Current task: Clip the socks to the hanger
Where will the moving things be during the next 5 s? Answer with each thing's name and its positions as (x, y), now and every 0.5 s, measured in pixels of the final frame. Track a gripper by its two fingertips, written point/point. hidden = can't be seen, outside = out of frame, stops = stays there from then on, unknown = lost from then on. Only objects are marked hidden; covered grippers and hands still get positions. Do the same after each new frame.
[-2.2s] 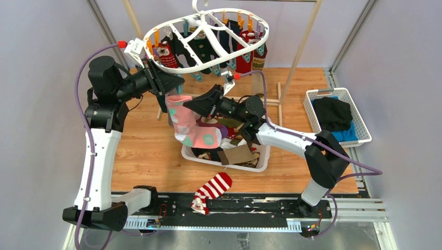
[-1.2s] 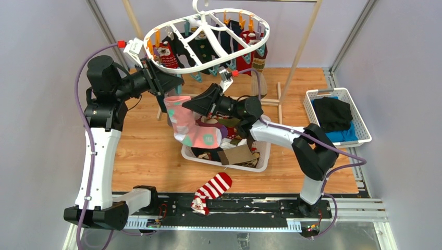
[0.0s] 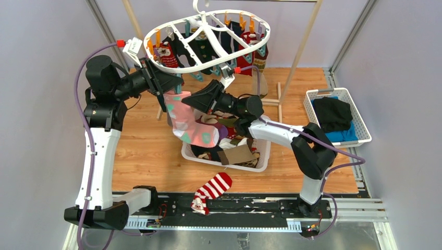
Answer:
pink sock with green dots: (188, 124) (186, 124) (186, 122) (186, 121) (187, 119) (187, 118) (187, 118) (185, 119) (187, 113) stops
robot's left gripper: (180, 78)/(183, 79) (180, 78)/(183, 79) (180, 78)/(183, 79) (180, 78)/(183, 79) (180, 78)/(183, 79) (180, 78)/(182, 79) (177, 78)/(184, 81) (170, 84)/(180, 88) (170, 98)/(181, 104) (174, 106)/(184, 111) (166, 95)/(180, 98)
robot's right gripper: (182, 99)/(182, 98) (181, 99)/(181, 98) (182, 97)/(182, 96) (182, 93)/(182, 93) (183, 90)/(183, 89) (185, 89)/(185, 89) (184, 88)/(184, 88) (181, 89)/(181, 88) (183, 103)/(189, 93) (209, 102)/(217, 93) (205, 93)/(211, 86)

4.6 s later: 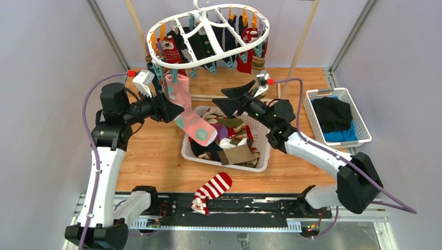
robot's left gripper: (172, 103)/(184, 107) (166, 95)/(180, 97) (166, 95)/(180, 97) (166, 95)/(180, 97) (166, 94)/(180, 97) (165, 95)/(179, 97) (164, 94)/(179, 97) (164, 93)/(178, 96) (163, 92)/(177, 95) (163, 82)/(176, 85) (169, 73)/(180, 71)
robot's right gripper: (213, 99)/(221, 90) (203, 91)/(208, 83) (197, 82)/(199, 74) (195, 79)/(197, 72) (194, 73)/(195, 68) (195, 74)/(195, 70) (193, 74)/(193, 68) (190, 76)/(190, 73) (194, 77)/(194, 75) (182, 74)/(183, 72) (173, 75)/(175, 73)

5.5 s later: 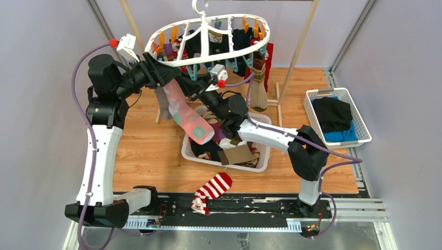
pink sock with green dots: (184, 113) (183, 112) (182, 112) (181, 111) (180, 111) (179, 111) (177, 111) (177, 110) (177, 110) (176, 110) (158, 95)
red and white striped sock: (211, 191) (211, 191) (211, 191) (211, 191) (211, 191) (211, 191) (211, 191) (211, 191) (211, 191) (210, 186) (210, 160)
white round clip hanger: (207, 41) (207, 41) (207, 41) (206, 41) (205, 41) (205, 41) (203, 39) (203, 39) (203, 39) (201, 40) (196, 40)
robot's left gripper: (172, 70)/(179, 69) (172, 70)/(180, 68) (172, 69)/(179, 68) (170, 67)/(178, 66) (169, 66)/(177, 65) (172, 65)/(175, 64) (169, 62)/(171, 61) (168, 65)/(170, 64) (168, 65)/(170, 65) (167, 65)/(169, 64) (156, 50)/(158, 50)
robot's right gripper: (173, 75)/(176, 73) (173, 75)/(175, 73) (173, 75)/(175, 72) (172, 74)/(174, 72) (171, 75)/(173, 72) (170, 75)/(173, 72) (168, 103)/(179, 88) (198, 160)/(199, 142) (207, 203)/(202, 190) (206, 194)/(206, 193) (208, 148)/(208, 148)

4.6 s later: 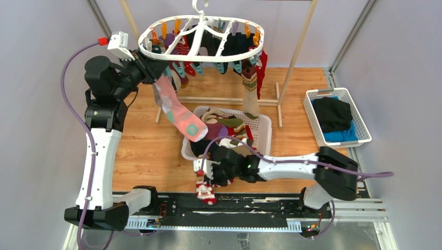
pink sock with green dots: (176, 110) (150, 89) (164, 94) (165, 95) (168, 95) (163, 95) (166, 95) (165, 94) (164, 93) (165, 93) (167, 96)
red and white striped sock: (210, 185) (210, 150) (213, 150) (213, 150) (215, 148) (211, 150) (188, 125) (183, 116) (178, 107) (181, 111) (193, 128)
robot's left gripper: (164, 61)/(166, 61) (155, 51)/(158, 51) (167, 66)/(169, 66) (169, 66)/(171, 66) (169, 67)/(171, 67) (169, 67)/(171, 67) (172, 68)/(174, 68) stops
robot's right gripper: (206, 183)/(206, 182) (212, 141)/(212, 141) (224, 140)/(231, 131) (220, 151)/(221, 137) (215, 152)/(213, 144) (208, 140)/(208, 139) (192, 109)/(193, 108) (186, 91)/(187, 91) (183, 86)/(184, 86) (185, 85)/(185, 85) (188, 100)/(189, 100)

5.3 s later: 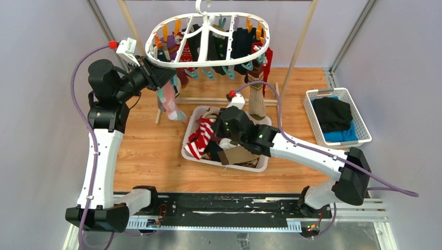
red and white striped sock: (200, 139) (205, 146) (196, 133) (185, 121) (178, 115) (178, 112) (177, 112) (176, 111) (175, 111) (185, 99) (192, 87)
robot's left gripper: (173, 70)/(175, 70) (173, 71)/(175, 72) (173, 71)/(175, 72) (173, 72)/(175, 72) (173, 72)/(175, 72) (173, 72)/(175, 72) (173, 72)/(175, 72) (172, 72)/(174, 72) (169, 74)/(178, 75) (160, 81)/(176, 85) (142, 112)/(159, 115)
robot's right gripper: (212, 125)/(213, 125) (229, 144)/(230, 144) (198, 118)/(198, 118) (180, 101)/(181, 101) (173, 99)/(174, 99) (173, 96)/(174, 96) (171, 95)/(172, 95) (171, 93)/(171, 92) (170, 91)/(171, 91) (173, 96)/(188, 93) (256, 107)/(276, 108)

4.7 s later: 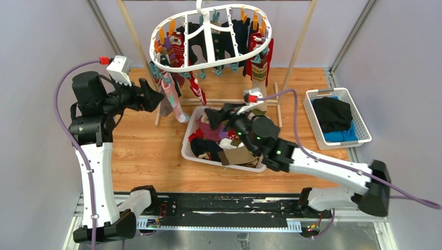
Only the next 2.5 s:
red and white striped sock: (194, 86) (191, 89) (188, 92) (186, 94) stops
robot's left gripper: (145, 90)/(164, 94) (145, 128)/(162, 129) (143, 122)/(161, 121) (145, 121)/(162, 118) (157, 122)/(176, 125) (152, 119)/(172, 120)
robot's right gripper: (206, 107)/(224, 103) (299, 112)/(319, 121) (310, 126)/(328, 136) (309, 126)/(326, 134) (298, 121)/(317, 124) (297, 122)/(316, 125)

